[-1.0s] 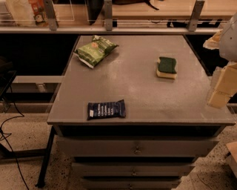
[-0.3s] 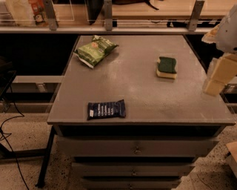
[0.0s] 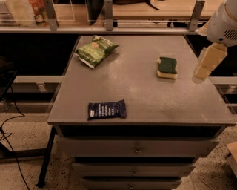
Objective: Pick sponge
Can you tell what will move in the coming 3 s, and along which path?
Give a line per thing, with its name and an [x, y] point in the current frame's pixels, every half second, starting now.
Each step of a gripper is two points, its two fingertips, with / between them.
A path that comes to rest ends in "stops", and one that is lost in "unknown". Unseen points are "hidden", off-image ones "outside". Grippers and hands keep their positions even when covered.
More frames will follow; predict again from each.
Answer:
green and yellow sponge: [167, 68] [167, 68] [167, 68] [167, 68] [167, 68] [163, 64] [160, 62]
robot gripper: [197, 81]/[196, 32] [188, 73]/[195, 35] [185, 76]/[192, 47] [177, 78]/[185, 54] [173, 78]/[178, 62] [172, 73]/[173, 68] [171, 69]/[171, 66]

